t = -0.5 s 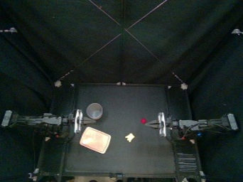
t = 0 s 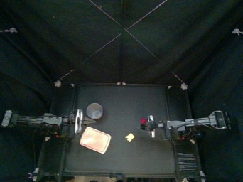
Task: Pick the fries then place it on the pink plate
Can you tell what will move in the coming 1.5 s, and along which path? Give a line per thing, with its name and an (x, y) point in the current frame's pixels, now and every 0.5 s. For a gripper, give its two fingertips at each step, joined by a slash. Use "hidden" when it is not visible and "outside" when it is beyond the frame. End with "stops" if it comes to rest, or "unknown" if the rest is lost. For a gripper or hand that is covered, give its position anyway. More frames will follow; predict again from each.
robot's right gripper: (140, 128)/(140, 127) (133, 136)/(132, 128) (133, 141)/(130, 133) (131, 142)/(129, 134)

